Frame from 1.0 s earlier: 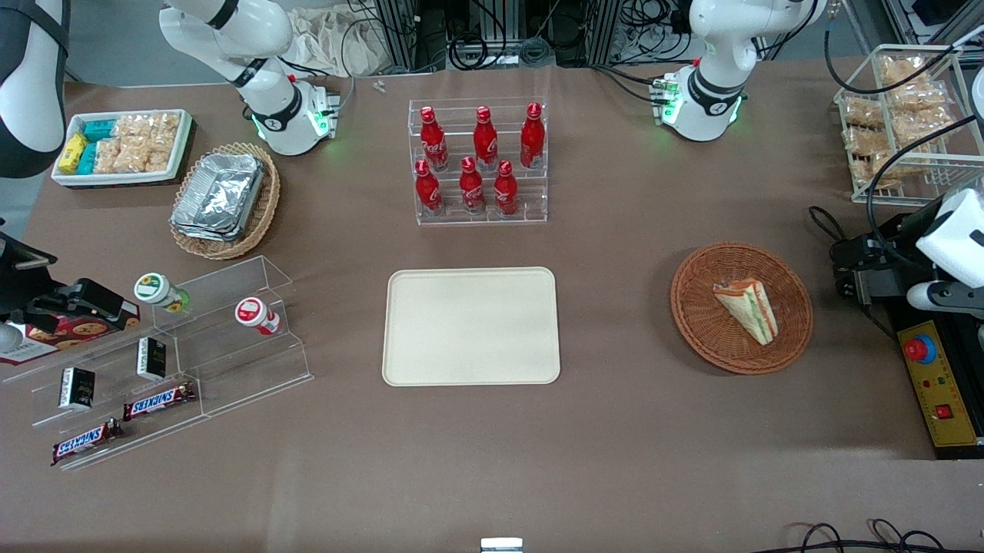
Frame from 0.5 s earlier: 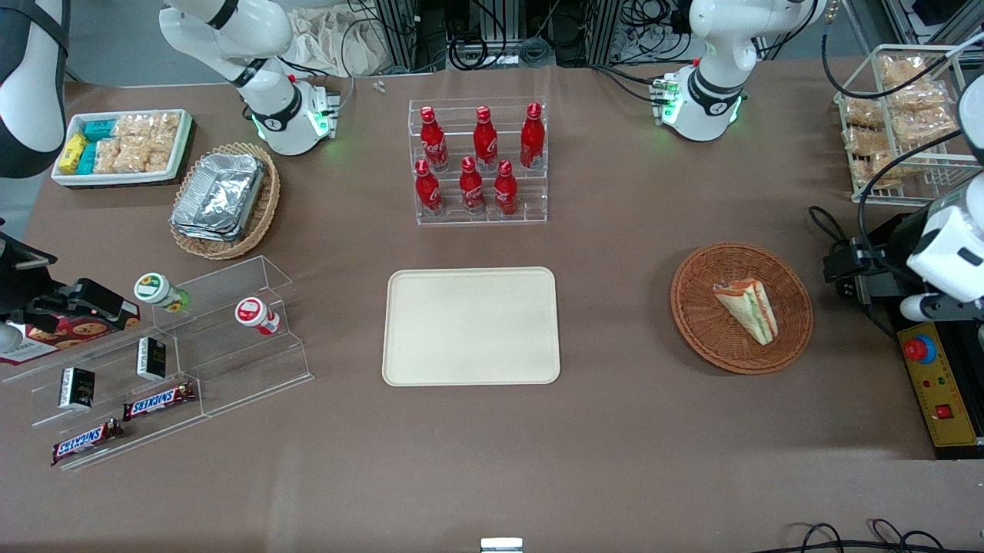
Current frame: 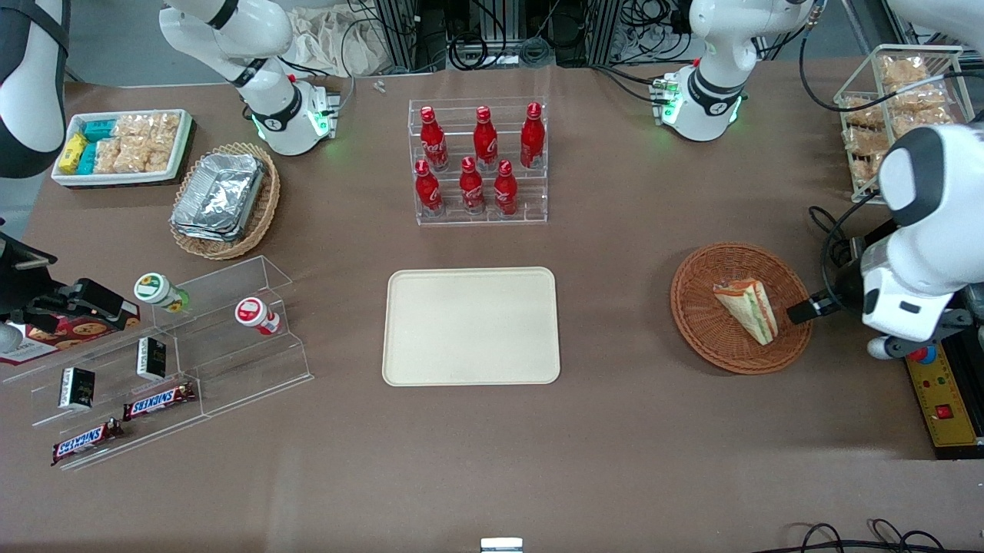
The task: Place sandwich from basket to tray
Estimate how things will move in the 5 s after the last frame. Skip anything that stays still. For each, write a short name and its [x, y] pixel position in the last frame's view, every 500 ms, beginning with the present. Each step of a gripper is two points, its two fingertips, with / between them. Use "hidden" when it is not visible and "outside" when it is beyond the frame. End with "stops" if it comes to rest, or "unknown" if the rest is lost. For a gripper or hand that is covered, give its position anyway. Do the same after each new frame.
wrapped triangular sandwich: [749, 309] [749, 309] [749, 309] [749, 309] [749, 309] [751, 310] [772, 304] [808, 284] [752, 281] [604, 310] [541, 331]
gripper: [794, 317]/[840, 297] [759, 326]/[795, 301] [746, 316]/[779, 293] [744, 313]/[776, 289] [736, 311]/[766, 288] [738, 308]/[754, 295] [753, 306]/[763, 299] [828, 265]/[837, 262] [732, 252]/[742, 251] [580, 286]/[588, 285] [539, 317]/[547, 316]

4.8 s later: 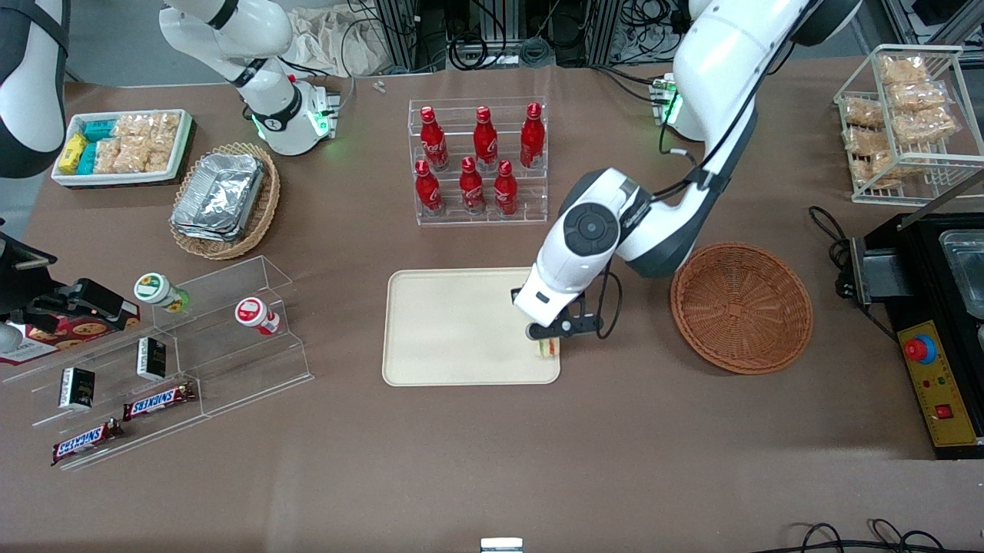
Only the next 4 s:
gripper: [535, 308]/[542, 307] [526, 317]/[533, 316] [522, 316]/[529, 317] [518, 319]/[538, 319] [523, 327]/[567, 322] [629, 286]/[685, 272] [754, 257]/[815, 244] [782, 233]/[840, 219] [832, 219]/[895, 210]

